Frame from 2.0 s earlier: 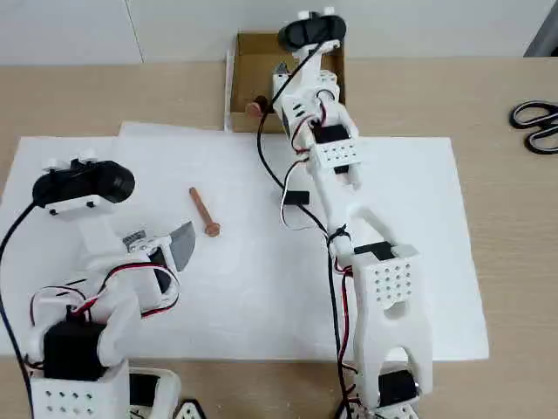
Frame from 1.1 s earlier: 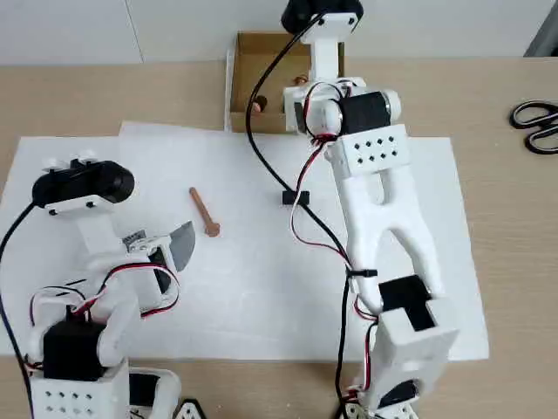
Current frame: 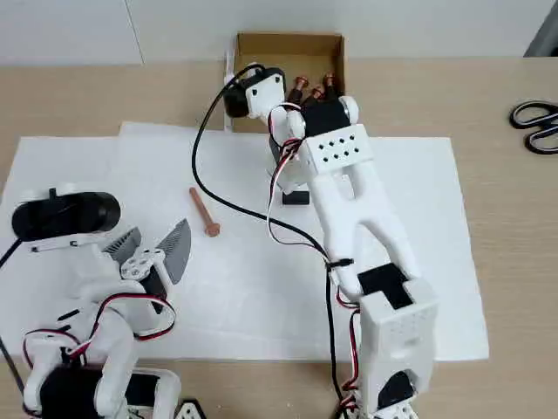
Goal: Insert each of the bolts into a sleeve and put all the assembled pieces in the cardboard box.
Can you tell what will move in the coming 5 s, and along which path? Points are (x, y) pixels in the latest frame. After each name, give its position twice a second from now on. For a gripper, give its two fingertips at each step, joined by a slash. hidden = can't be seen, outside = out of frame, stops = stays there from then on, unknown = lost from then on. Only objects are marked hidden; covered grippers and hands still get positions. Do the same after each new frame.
left gripper: (186, 218)/(137, 227) (174, 216)/(127, 228) (163, 215)/(118, 230) stops
right gripper: (281, 179)/(309, 166) (285, 192)/(309, 175) (289, 204)/(309, 185) (291, 205)/(308, 187) (292, 206)/(308, 188) (296, 204)/(310, 186) (297, 209)/(307, 189) (297, 209)/(305, 191) (296, 209)/(303, 194) (296, 209)/(302, 196) (298, 201)/(305, 188)

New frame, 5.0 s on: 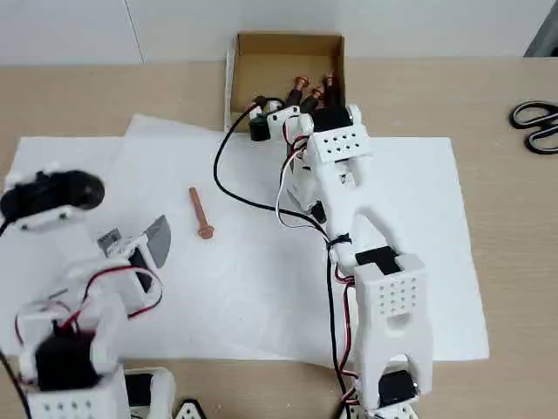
copper bolt: (201, 214) (200, 214) (199, 215) (198, 214) (187, 205) (177, 195) (182, 201) (196, 202) (205, 201) stops
left gripper: (163, 215)/(117, 228) (180, 216)/(142, 226) (197, 217)/(168, 225) (205, 218)/(184, 223) (194, 210)/(178, 212) (182, 201)/(170, 197) (180, 209)/(177, 195) (193, 195)/(177, 179) (198, 165)/(168, 164) (181, 154)/(160, 176) (176, 171)/(168, 201)
right gripper: (298, 201)/(305, 188) (299, 200)/(306, 187) (299, 199)/(306, 186) (300, 198)/(308, 185) (311, 188)/(320, 177) (335, 169)/(347, 163) (360, 158)/(374, 154) (364, 155)/(378, 152) (361, 156)/(375, 152) (358, 156)/(372, 153) (356, 156)/(370, 153)

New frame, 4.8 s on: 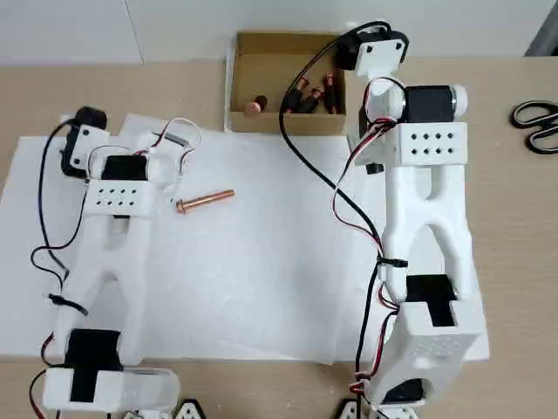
copper bolt: (205, 201) (205, 201) (204, 205) (204, 211) (200, 213) (183, 194) (171, 184) (164, 185) (171, 169) (182, 157) (214, 158)
black sleeve: hidden hidden hidden hidden hidden hidden hidden (325, 163) (302, 162) (302, 180) (301, 196)
left gripper: (173, 168)/(166, 199) (180, 175)/(173, 205) (184, 185)/(177, 210) (185, 198)/(180, 215) (186, 204)/(181, 213) (181, 180)/(172, 184) (176, 164)/(164, 165) (171, 158)/(157, 160) (176, 141)/(159, 145) (180, 129)/(162, 136) (212, 131)/(195, 138)
right gripper: (358, 156)/(372, 153) (351, 157)/(365, 153) (349, 157)/(363, 153) (349, 157)/(363, 153) (346, 157)/(360, 153) (331, 157)/(346, 152) (321, 160)/(336, 154) (317, 167)/(334, 159) (293, 164)/(310, 157) (291, 175)/(310, 168) (290, 192)/(308, 186)

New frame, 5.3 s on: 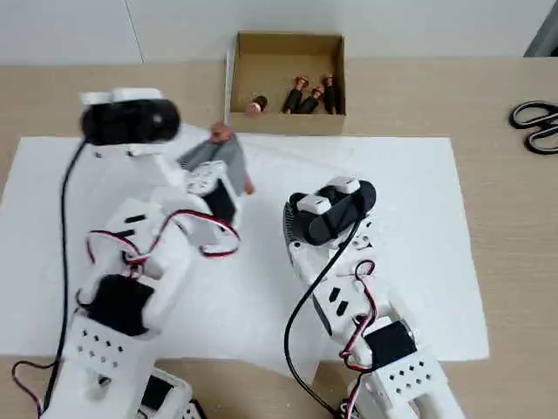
copper bolt: (234, 158) (255, 175) (267, 184) (262, 182) (257, 179) (258, 179) (259, 178) (261, 180) (263, 186) (266, 197) (269, 213)
black sleeve: (300, 206) (289, 215) (281, 222) (279, 224) stops
left gripper: (232, 132)/(215, 139) (256, 149)/(239, 154) (268, 158)/(251, 163) (263, 157)/(246, 161) (258, 156)/(241, 160) (259, 155)/(241, 159) (260, 154)/(242, 158) (263, 155)/(244, 160) (265, 161)/(247, 165) (269, 174)/(250, 177) (273, 193)/(255, 195)
right gripper: (289, 203)/(308, 197) (280, 215)/(297, 207) (272, 223)/(289, 213) (269, 223)/(287, 214) stops

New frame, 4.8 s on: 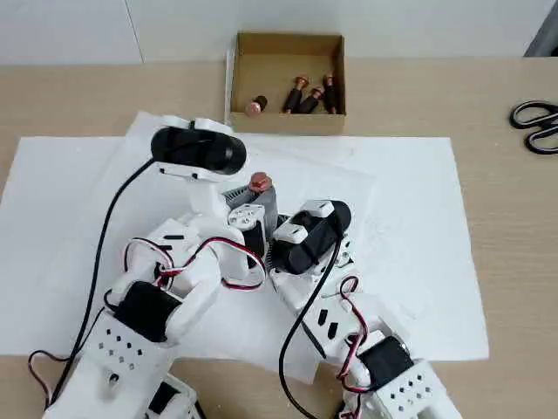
copper bolt: (268, 205) (270, 222) (275, 235) (276, 239) (296, 198) (297, 105) (281, 79) (270, 90) (267, 93) stops
black sleeve: (278, 226) hidden hidden (277, 240) (297, 201) (298, 109) (281, 84) (271, 95) (268, 99) stops
left gripper: (271, 183)/(253, 186) (275, 205)/(257, 205) (287, 213)/(256, 208) (270, 197)/(219, 197) (208, 204)/(152, 202) (187, 219)/(131, 218) (187, 229)/(132, 227) (187, 230)/(133, 229) (187, 227)/(131, 225) (179, 216)/(120, 216) (170, 226)/(102, 230)
right gripper: (267, 224)/(286, 216) (267, 225)/(286, 216) (266, 227)/(285, 218) (264, 228)/(284, 219) (285, 193)/(305, 186) (288, 103)/(305, 98) (274, 78)/(289, 74) (267, 80)/(292, 75) (289, 45)/(322, 37) (331, 29)/(379, 22) (384, 109)/(444, 104)

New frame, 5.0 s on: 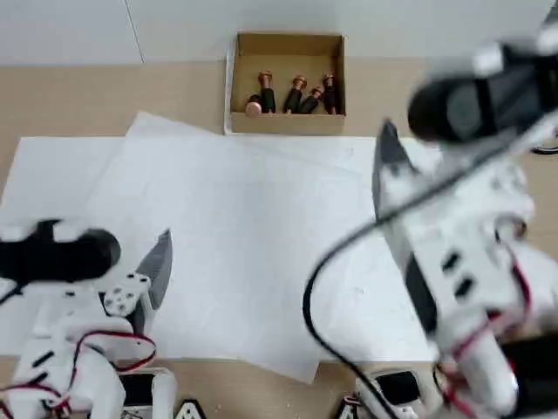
left gripper: (169, 229)/(101, 232) (170, 230)/(106, 232) (175, 236)/(114, 237) (184, 249)/(128, 250) (193, 263)/(142, 263) (198, 271)/(150, 271) stops
right gripper: (387, 119)/(448, 113) (409, 213)/(463, 204) (370, 215)/(412, 207) (366, 221)/(402, 214) (362, 227)/(392, 221) (357, 247)/(377, 244) (357, 254)/(374, 250) stops

